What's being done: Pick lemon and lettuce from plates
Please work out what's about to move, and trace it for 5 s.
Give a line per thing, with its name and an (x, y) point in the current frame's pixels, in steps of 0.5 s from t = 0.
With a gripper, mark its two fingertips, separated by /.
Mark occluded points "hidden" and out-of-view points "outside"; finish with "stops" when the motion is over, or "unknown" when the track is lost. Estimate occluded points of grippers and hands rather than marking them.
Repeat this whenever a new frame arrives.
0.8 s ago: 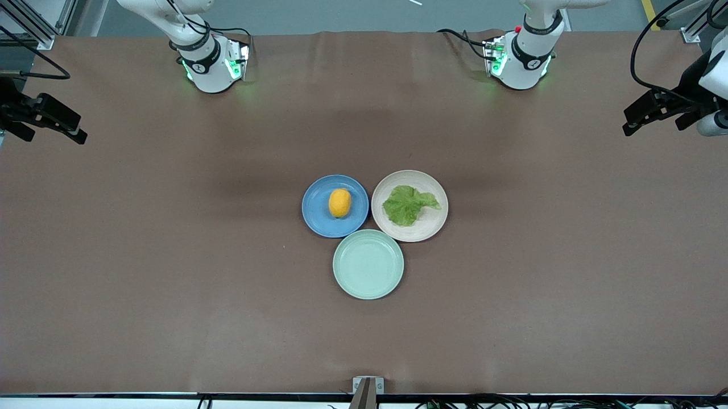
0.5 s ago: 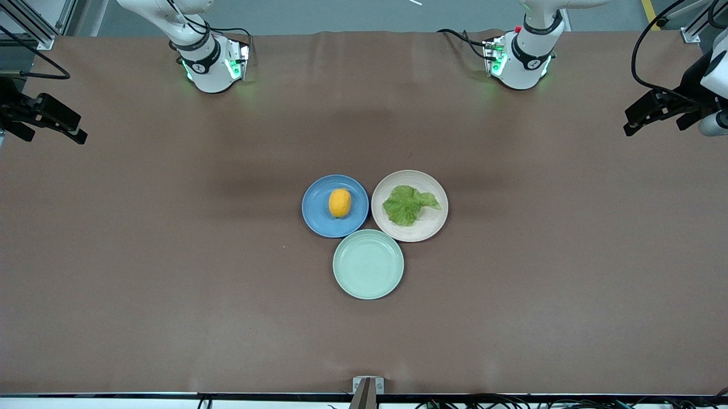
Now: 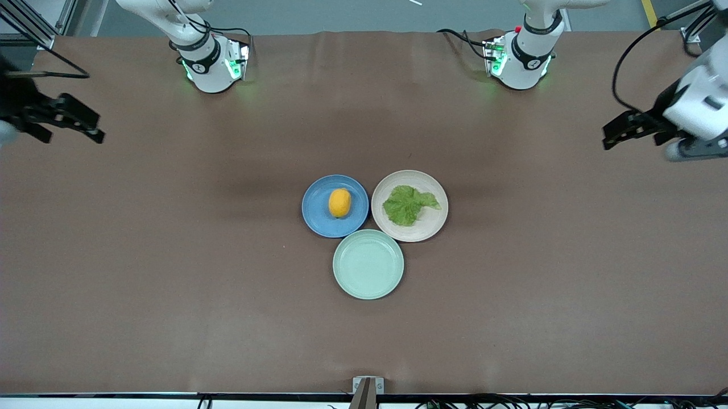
yellow lemon: (339, 203) (339, 203) (339, 203) (339, 203) (339, 203) (339, 203) (339, 203) (267, 200) (190, 208) (143, 224) (149, 221)
green lettuce leaf: (409, 206) (409, 206) (409, 206) (409, 206) (409, 206) (409, 206) (414, 211) (470, 224) (513, 235) (525, 243) (525, 248)
robot's left gripper: (606, 146)/(652, 142) (497, 191)/(532, 183) (430, 212)/(456, 197) (407, 213)/(428, 198) (406, 216)/(425, 201) (413, 214)/(419, 209) (420, 215)/(421, 214) (468, 222)/(470, 221) (530, 239)/(531, 238) (537, 245)/(539, 241) (546, 262)/(558, 238)
robot's right gripper: (53, 139)/(101, 139) (190, 164)/(233, 162) (292, 173)/(328, 171) (319, 185)/(351, 184) (323, 198)/(353, 198) (325, 202)/(354, 202) (331, 202)/(350, 202) (288, 187)/(310, 188) (155, 213)/(176, 212) (136, 224)/(155, 223) (139, 219)/(157, 218)

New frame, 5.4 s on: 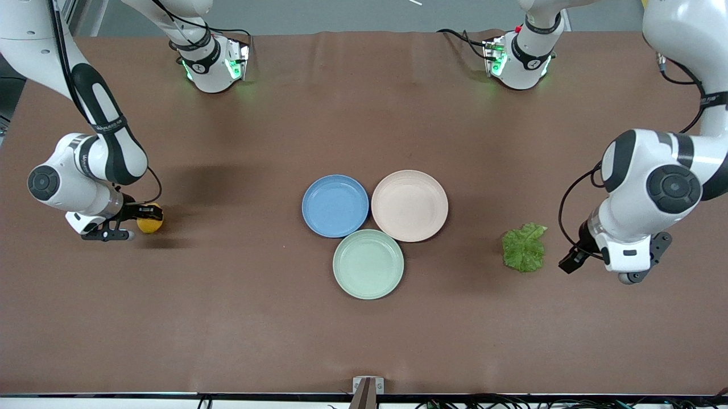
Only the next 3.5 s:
robot's left gripper: (564, 265)/(585, 238) (606, 238)/(640, 215) (624, 203)/(667, 187) (645, 169)/(694, 161) (634, 154)/(682, 147) (628, 149)/(675, 143) (618, 138)/(664, 133) (616, 135)/(663, 131)
robot's right gripper: (141, 217)/(159, 217) (130, 218)/(156, 218) (79, 198)/(115, 197) (56, 163)/(100, 162) (46, 160)/(93, 159) (37, 156)/(86, 155) (34, 148)/(83, 147) (36, 148)/(85, 147)

